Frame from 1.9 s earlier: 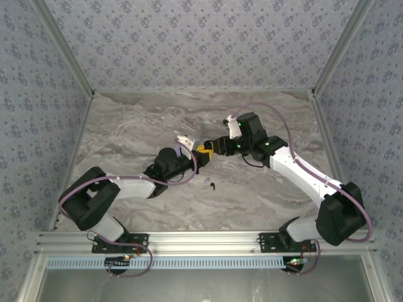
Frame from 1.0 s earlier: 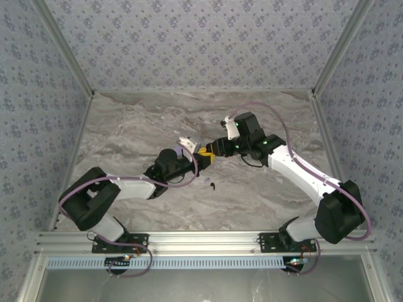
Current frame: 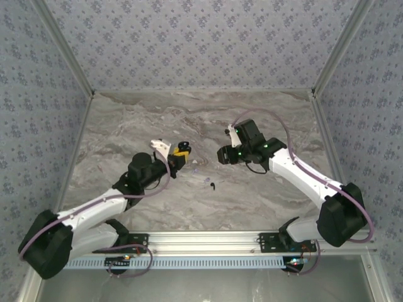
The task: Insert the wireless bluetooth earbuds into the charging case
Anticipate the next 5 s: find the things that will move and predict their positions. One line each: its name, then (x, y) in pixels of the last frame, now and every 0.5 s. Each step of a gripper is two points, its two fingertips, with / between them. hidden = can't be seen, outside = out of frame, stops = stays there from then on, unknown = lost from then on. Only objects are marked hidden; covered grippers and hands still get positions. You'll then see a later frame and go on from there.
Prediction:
black round charging case: (184, 148) (181, 151) (178, 154) stops
black earbud: (213, 186) (213, 186) (213, 186) hidden hidden hidden hidden hidden hidden hidden (231, 172)
robot's left gripper: (183, 151)/(186, 153) (177, 156)/(180, 158) (177, 158)/(180, 159) stops
robot's right gripper: (220, 156)/(228, 155) (217, 181)/(224, 180) (213, 189)/(219, 189) (213, 190)/(218, 189) (213, 190)/(218, 189) (215, 189)/(218, 189) (217, 188)/(219, 188) (230, 177)/(231, 177) (230, 175)/(236, 175) (227, 168)/(235, 167) (225, 168)/(233, 167)

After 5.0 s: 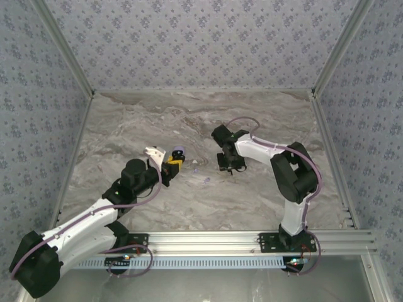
black round charging case: (178, 156) (178, 156) (178, 156) (178, 156) (183, 160) (191, 161) (198, 160) (205, 159) (207, 157) (209, 155) (210, 154)
robot's left gripper: (177, 159)/(179, 161) (177, 159)/(179, 161) (177, 159)/(179, 161) (177, 159)/(179, 161) (182, 164)/(184, 165) (191, 164)/(193, 165) (198, 162)/(200, 163) (204, 162)/(206, 163) (208, 159)/(210, 160) stops
robot's right gripper: (225, 168)/(233, 167) (226, 168)/(233, 168) (227, 170)/(233, 169) (227, 170)/(231, 169) (228, 169)/(232, 168) (228, 163)/(232, 163) (223, 154)/(226, 155) (217, 148)/(221, 148) (212, 145)/(215, 145) stops

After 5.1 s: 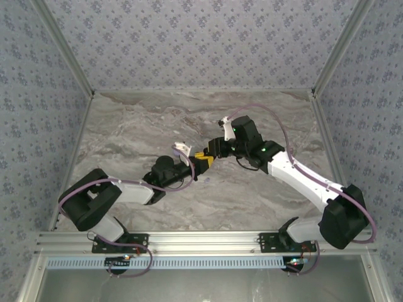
robot's right gripper: (209, 145)/(213, 145) (209, 146)/(212, 145) (208, 146)/(212, 145) (208, 147)/(212, 147) (207, 149)/(212, 148) (207, 151)/(215, 149) (208, 151)/(217, 149) (211, 152)/(220, 150) (214, 152)/(223, 150) (226, 146)/(235, 145) (223, 149)/(227, 149)

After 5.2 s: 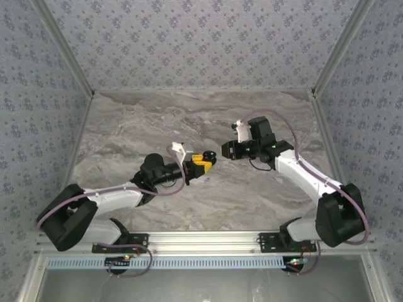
black round charging case: (210, 157) (212, 158) (213, 157) (212, 156) (207, 140) (208, 131) (210, 128) stops
robot's left gripper: (208, 160)/(210, 163) (211, 161)/(212, 164) (211, 159)/(213, 161) (210, 158)/(212, 159) (205, 141)/(208, 141) (207, 132)/(210, 132) (209, 127)/(212, 127) (209, 127)/(212, 126) (204, 126)/(214, 125) (187, 122)/(199, 122) (163, 141)/(178, 141)
robot's right gripper: (221, 150)/(223, 150) (214, 153)/(216, 153) (214, 153)/(216, 152) (218, 149)/(220, 149) (233, 151)/(237, 151) (239, 158)/(244, 158) (240, 160)/(244, 159) (240, 161)/(245, 161) (240, 161)/(246, 161) (241, 161)/(247, 161) (242, 162)/(250, 162)

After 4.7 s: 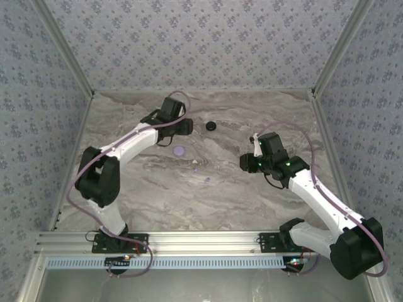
purple round charging case: (179, 151) hidden hidden hidden hidden hidden hidden hidden hidden (209, 155) (208, 155)
robot's left gripper: (175, 125)/(188, 126) (163, 147)/(178, 148) (168, 151)/(183, 153) (173, 150)/(186, 152) (176, 150)/(186, 152) (198, 153)/(207, 155) (203, 154)/(214, 157) (199, 144)/(211, 146) (192, 146)/(197, 146) (196, 152)/(200, 152) (197, 154)/(200, 154)
robot's right gripper: (242, 161)/(248, 161) (241, 162)/(250, 162) (241, 163)/(251, 163) (241, 163)/(251, 163) (242, 163)/(251, 163) (242, 164)/(251, 164) (242, 167)/(252, 166) (236, 169)/(246, 169) (224, 162)/(227, 163) (217, 159)/(219, 159) (216, 157)/(218, 157)

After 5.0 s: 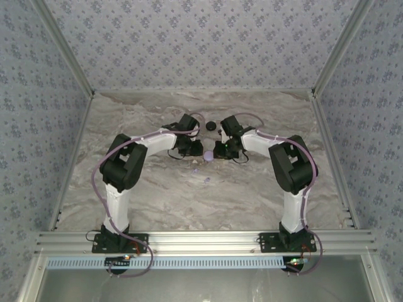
purple round charging case: (208, 155) (208, 157) (208, 157) (208, 157) (208, 157) (208, 157) (208, 157) (208, 157) (209, 157) (206, 152) (204, 146)
robot's left gripper: (197, 154)/(200, 154) (198, 158)/(202, 158) (191, 160)/(196, 159) (193, 156)/(201, 154) (197, 157)/(204, 155) (201, 157)/(207, 155) (204, 157)/(209, 154) (204, 157)/(209, 154) (206, 157)/(210, 155) (203, 158)/(206, 156) (200, 142)/(203, 142)
robot's right gripper: (216, 157)/(218, 157) (216, 155)/(218, 156) (218, 155)/(221, 155) (214, 152)/(218, 153) (213, 154)/(216, 155) (213, 154)/(215, 155) (213, 154)/(215, 155) (213, 154)/(215, 155) (213, 154)/(215, 155) (218, 155)/(222, 157) (222, 141)/(229, 142)

